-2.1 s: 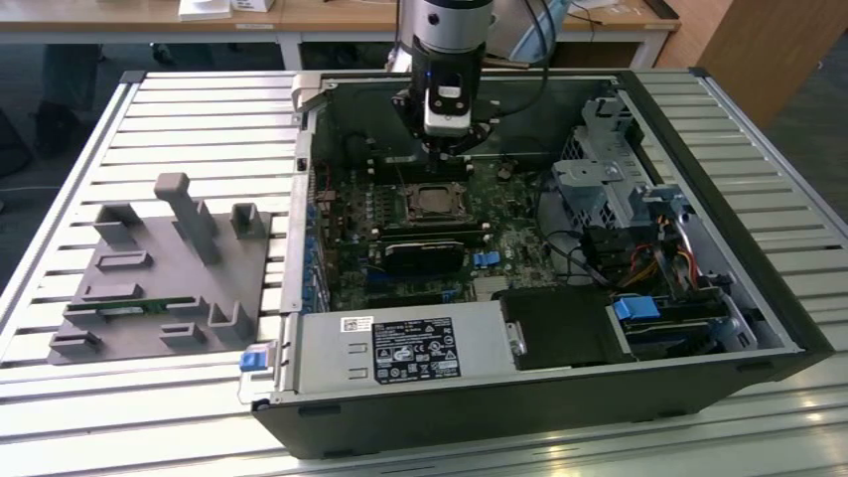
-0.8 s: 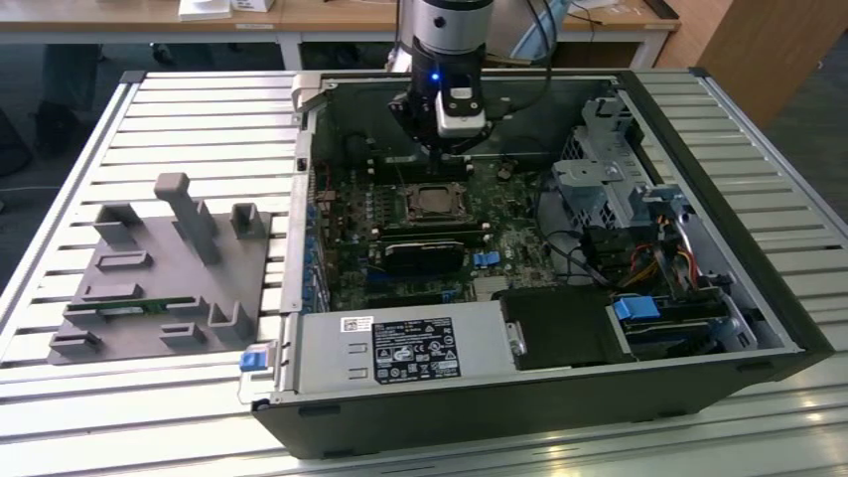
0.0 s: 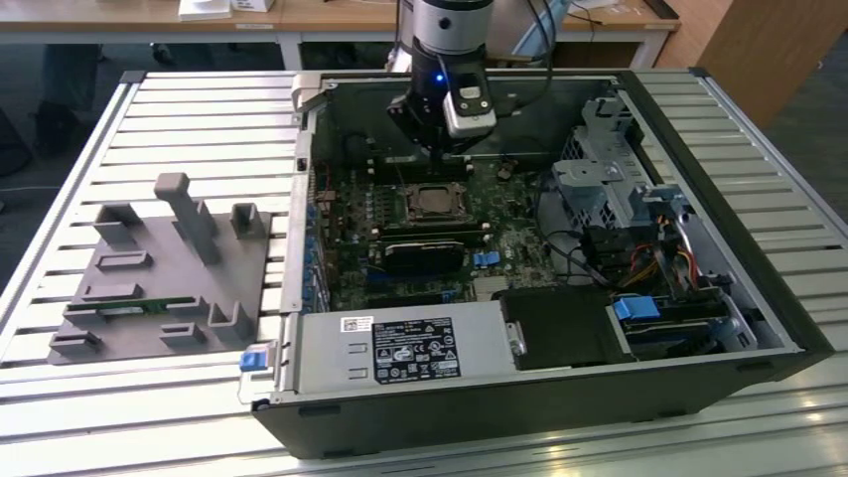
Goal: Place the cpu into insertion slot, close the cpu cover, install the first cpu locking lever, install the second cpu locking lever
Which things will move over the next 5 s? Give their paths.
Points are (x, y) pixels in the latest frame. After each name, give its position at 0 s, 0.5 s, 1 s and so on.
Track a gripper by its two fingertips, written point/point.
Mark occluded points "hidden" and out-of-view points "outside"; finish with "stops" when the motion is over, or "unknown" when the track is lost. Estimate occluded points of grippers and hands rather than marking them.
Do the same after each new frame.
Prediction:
gripper: (436, 177)/(435, 177) (436, 177)/(435, 177) (436, 177)/(435, 177) (434, 177)/(433, 177) (429, 176)/(428, 176) (428, 176)/(427, 176) (425, 177)/(425, 177) (425, 178)/(425, 178) (425, 178)/(424, 178) (421, 179)/(420, 179) (412, 179)/(411, 179)

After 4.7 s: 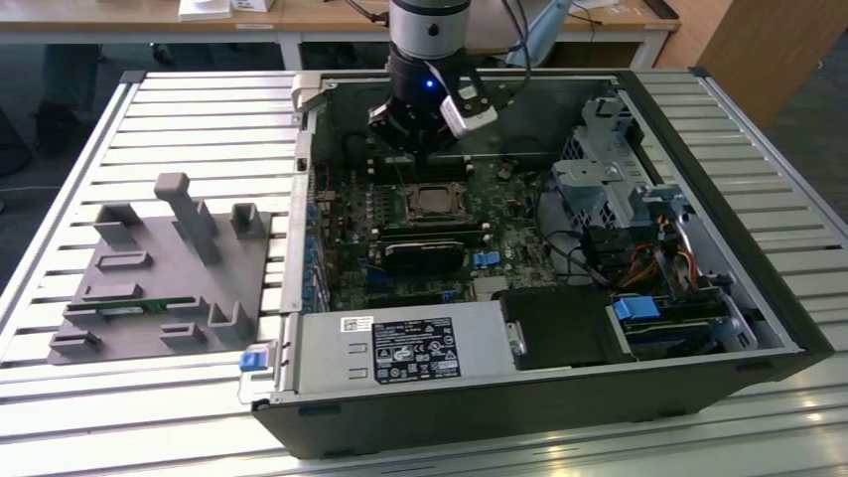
gripper: (418, 179)/(418, 179) (407, 180)/(407, 180) (400, 181)/(399, 181) (398, 181)/(398, 181) (398, 181)/(397, 181) (395, 181)/(394, 181) (390, 181)/(390, 181) (389, 177)/(388, 177) (386, 174)/(386, 174) stops

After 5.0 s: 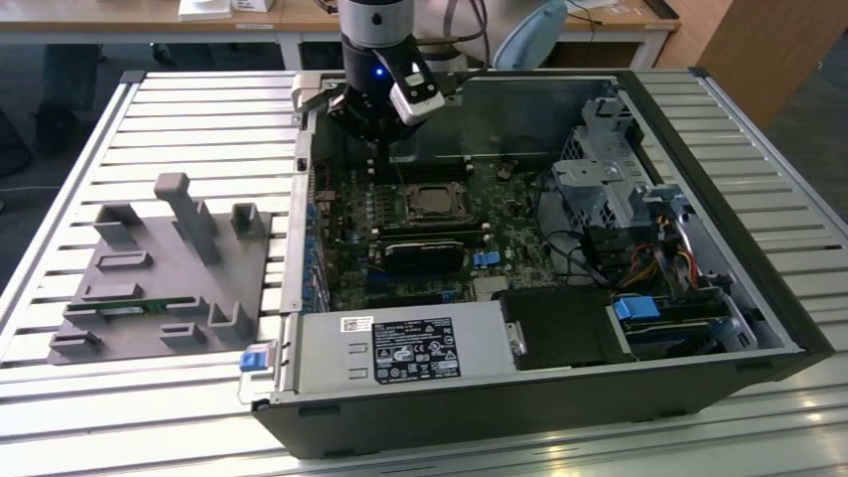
metal cpu locking lever: (400, 174) (401, 173) (403, 172) (408, 173) (414, 174) (419, 175) (424, 176) stops
gripper: (385, 168)/(385, 168) (390, 167)/(390, 167) (395, 167)/(395, 167) (398, 167)/(398, 167) (399, 167)/(399, 167) (402, 167)/(402, 167) (414, 167)/(414, 167) stops

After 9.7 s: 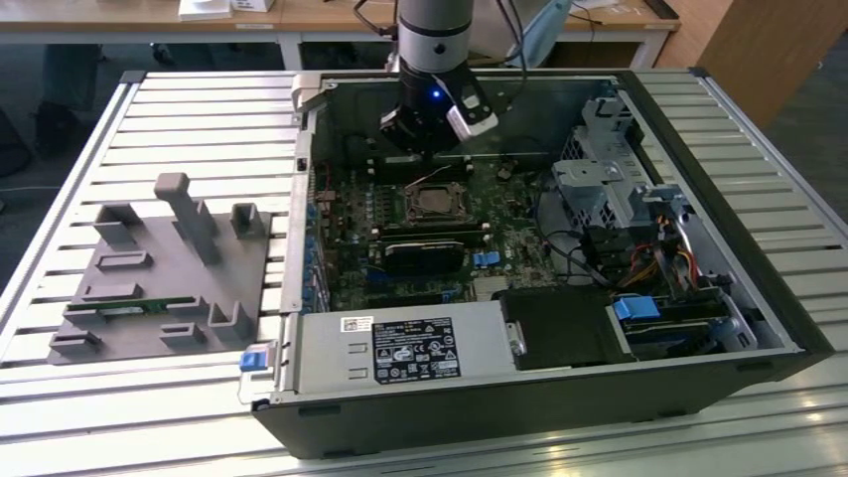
gripper: (426, 175)/(425, 175) (429, 174)/(428, 174) (431, 174)/(431, 174) (434, 174)/(434, 174) (438, 175)/(438, 175) (441, 176)/(440, 176) (442, 179)/(442, 179) stops

